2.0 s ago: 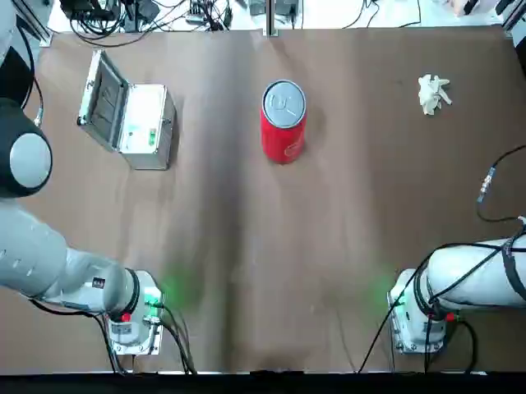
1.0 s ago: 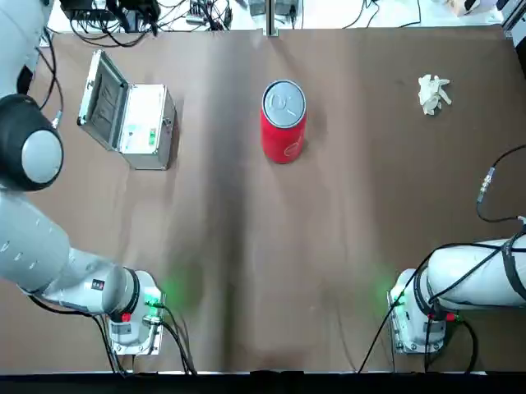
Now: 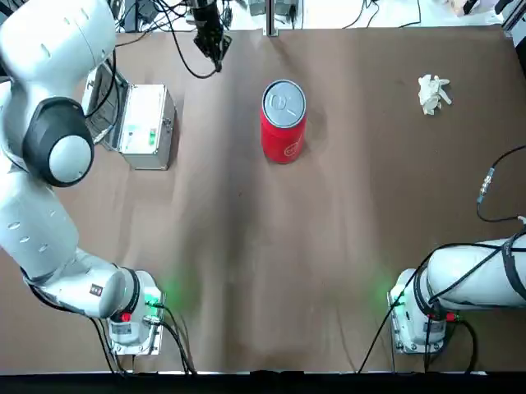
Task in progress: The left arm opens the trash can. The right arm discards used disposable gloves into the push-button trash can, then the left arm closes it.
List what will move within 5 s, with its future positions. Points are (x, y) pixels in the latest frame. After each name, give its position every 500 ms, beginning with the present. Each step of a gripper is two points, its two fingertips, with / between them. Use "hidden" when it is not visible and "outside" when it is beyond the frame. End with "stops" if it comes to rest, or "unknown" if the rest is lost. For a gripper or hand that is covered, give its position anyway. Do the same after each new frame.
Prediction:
left gripper: (217, 71)/(220, 70) (248, 70)/(251, 69) (271, 77)/(275, 76) (282, 83)/(286, 82) (291, 94)/(294, 93) (295, 101)/(298, 100) (295, 101)/(298, 100) (289, 83)/(292, 82) (264, 56)/(267, 55) (228, 46)/(248, 41) (184, 36)/(214, 31)
right gripper: (465, 13)/(497, 13) (464, 15)/(495, 15) (462, 19)/(493, 19) (461, 20)/(492, 20) (460, 21)/(492, 21) (460, 21)/(491, 21) (460, 21)/(491, 21) (460, 21)/(491, 21) (459, 22)/(491, 22) (449, 39)/(477, 41) (433, 62)/(456, 62)

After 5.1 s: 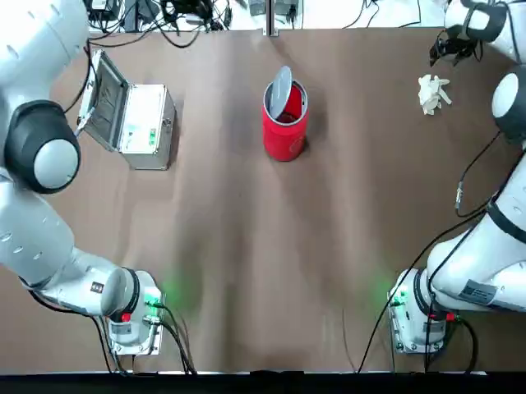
white disposable glove: (433, 94) (433, 94) (433, 94) (433, 94) (434, 95) (434, 95) (432, 94) (435, 85) (430, 68) (394, 56) (343, 66)
left gripper: (178, 34)/(209, 30) (130, 34)/(163, 37) (105, 32)/(141, 36) (99, 30)/(136, 33) stops
right gripper: (431, 66)/(454, 65) (427, 87)/(448, 86) (426, 93)/(447, 91) (424, 92)/(445, 91) (424, 93)/(444, 92) (424, 93)/(435, 93) (424, 89)/(432, 88) (429, 76)/(438, 76) (425, 54)/(439, 57) (391, 37)/(408, 43) (340, 46)/(359, 55)

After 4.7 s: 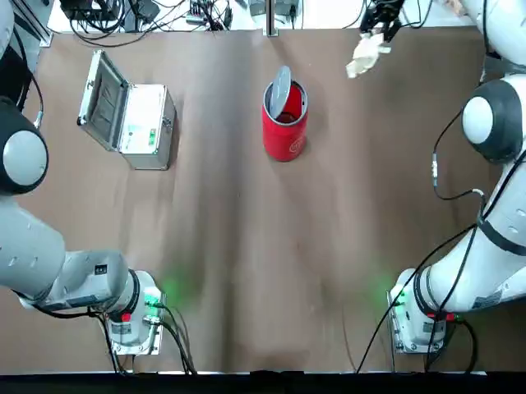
white disposable glove: (367, 54) (324, 76) (304, 89) (300, 95) (296, 97) (292, 104) hidden hidden hidden hidden hidden
left gripper: (99, 29)/(136, 32) (99, 29)/(136, 32) (99, 29)/(136, 32) (99, 29)/(136, 32) (99, 29)/(136, 32) (99, 29)/(136, 32) (99, 29)/(136, 32) (100, 29)/(136, 32) (101, 29)/(136, 32) (116, 29)/(134, 30) (161, 44)/(164, 43)
right gripper: (365, 34)/(384, 42) (319, 56)/(339, 65) (297, 74)/(316, 82) (293, 79)/(312, 88) (291, 81)/(307, 92) (290, 83)/(303, 94) (290, 82)/(303, 95) (307, 70)/(322, 82) (344, 47)/(361, 56) (395, 21)/(415, 24) outside

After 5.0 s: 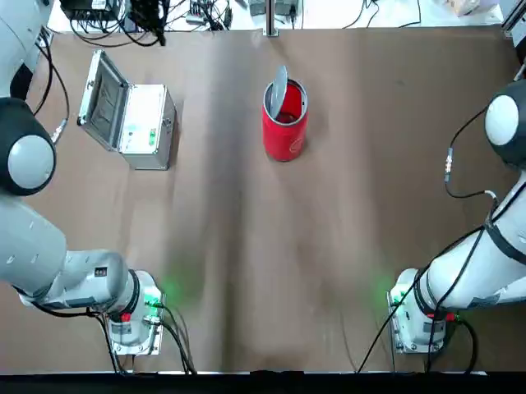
left gripper: (161, 44)/(164, 43) (205, 50)/(209, 50) (231, 53)/(234, 52) (242, 54)/(245, 53) (264, 60)/(267, 59) (276, 69)/(279, 67) (285, 79)/(288, 77) (289, 88)/(292, 87) (289, 94)/(292, 93) (289, 98)/(292, 97) (289, 99)/(292, 98)

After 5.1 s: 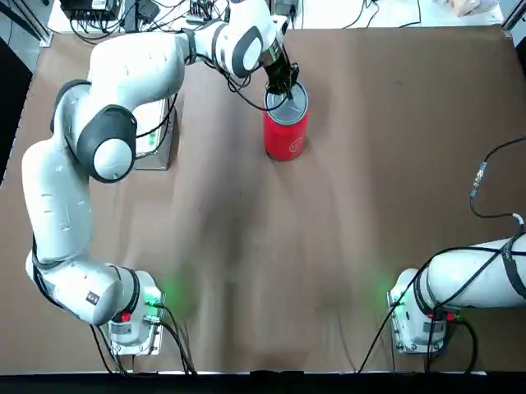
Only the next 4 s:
left gripper: (289, 99)/(293, 98) (289, 99)/(293, 98) (288, 95)/(292, 94) (284, 80)/(288, 80) (248, 55)/(252, 53) (209, 31)/(216, 28) (140, 24)/(166, 21) (104, 18)/(138, 20) (98, 16)/(132, 19)

